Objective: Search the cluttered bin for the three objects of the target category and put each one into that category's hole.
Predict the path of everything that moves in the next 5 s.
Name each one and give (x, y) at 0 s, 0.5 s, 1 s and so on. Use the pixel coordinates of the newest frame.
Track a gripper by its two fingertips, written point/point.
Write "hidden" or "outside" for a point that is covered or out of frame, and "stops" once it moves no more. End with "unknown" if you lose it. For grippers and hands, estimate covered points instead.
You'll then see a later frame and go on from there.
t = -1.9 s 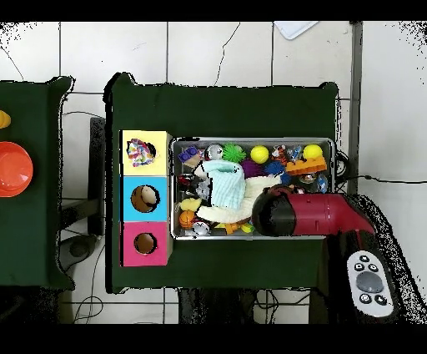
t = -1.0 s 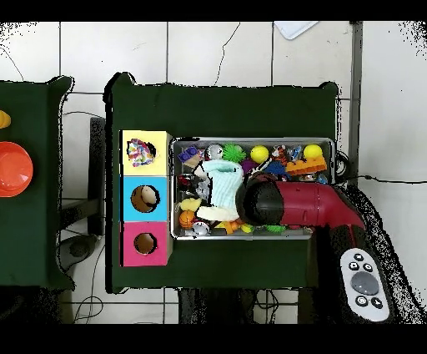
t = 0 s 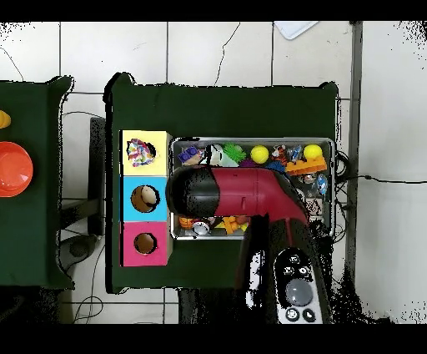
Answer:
cream towel: (209, 183) (199, 181) (199, 181) (204, 176) (218, 168) (225, 167) stops
item in colorful dotted wrapper: hidden hidden hidden hidden (244, 155) (251, 151) (250, 146) stops
gripper: (214, 174)/(214, 174) (197, 172)/(197, 172) (197, 171)/(197, 171) (205, 165)/(205, 165) (225, 148)/(225, 148) (245, 145)/(247, 145) (241, 147)/(255, 149) (236, 147)/(250, 148) (249, 148)/(263, 149) (271, 139)/(286, 141) (269, 138)/(283, 139)

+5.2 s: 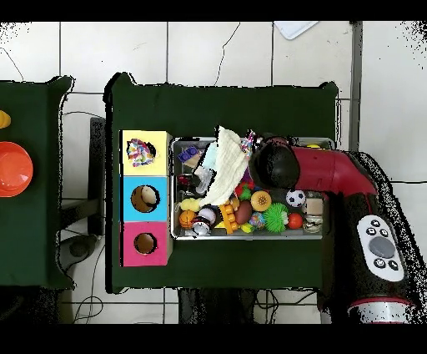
gripper: (266, 136)/(280, 137) (257, 128)/(272, 129) (255, 129)/(270, 130) (253, 131)/(267, 132) (247, 133)/(260, 133) (242, 137)/(255, 138) (242, 140)/(253, 140) (250, 139)/(250, 139) (255, 139)/(255, 139) (259, 142)/(259, 142) (252, 133)/(252, 133)

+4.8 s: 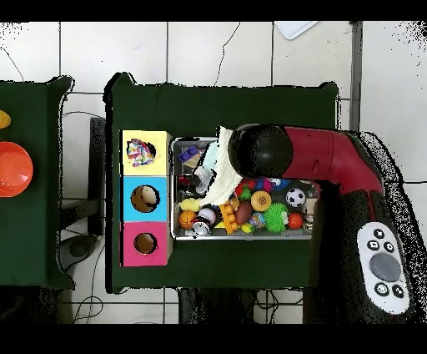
gripper: (259, 139)/(259, 139) (236, 126)/(236, 126) (195, 124)/(195, 124) (152, 119)/(152, 119) (137, 113)/(137, 113) (146, 98)/(146, 98) (153, 96)/(153, 96) (160, 90)/(160, 90) (168, 86)/(168, 86) (169, 91)/(169, 91) (168, 96)/(168, 96)

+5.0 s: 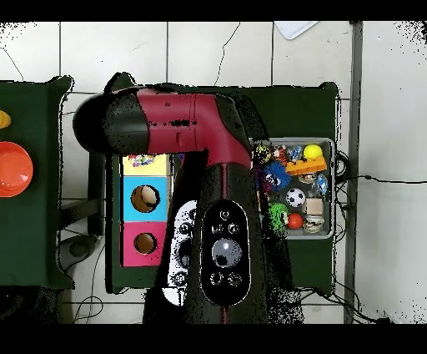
gripper: (167, 96)/(167, 96) (164, 100)/(164, 100) (159, 104)/(159, 104) (158, 106)/(158, 106) (157, 105)/(157, 105) (155, 104)/(155, 104) (153, 107)/(153, 107) (158, 108)/(158, 108) (158, 105)/(158, 105) (149, 105)/(149, 105) (147, 105)/(147, 105)

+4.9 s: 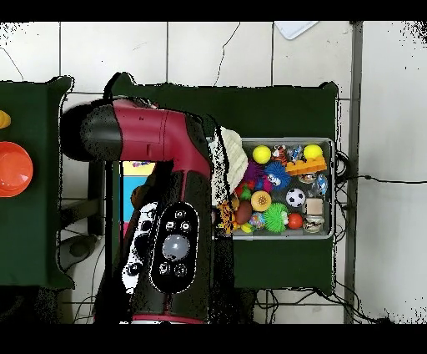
gripper: (147, 105)/(147, 105) (150, 112)/(150, 112) (155, 120)/(155, 120) (152, 123)/(152, 123) (146, 129)/(146, 129) (148, 132)/(148, 132) (149, 132)/(149, 132) (150, 138)/(150, 138) (145, 143)/(145, 143) (141, 143)/(141, 143) (139, 144)/(139, 144)

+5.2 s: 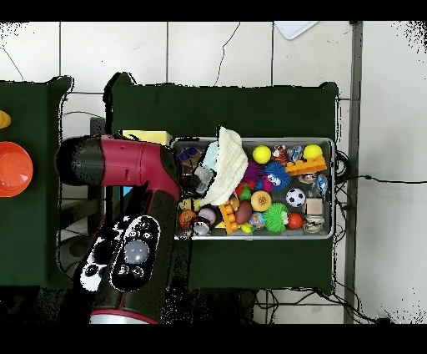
gripper: (140, 144)/(140, 144) (144, 149)/(144, 149) (146, 148)/(146, 148) (148, 146)/(148, 146) (149, 146)/(149, 146) (153, 143)/(153, 143) (153, 143)/(153, 143) (152, 144)/(154, 144) (154, 141)/(157, 142) (181, 122)/(195, 128) (188, 123)/(202, 128)

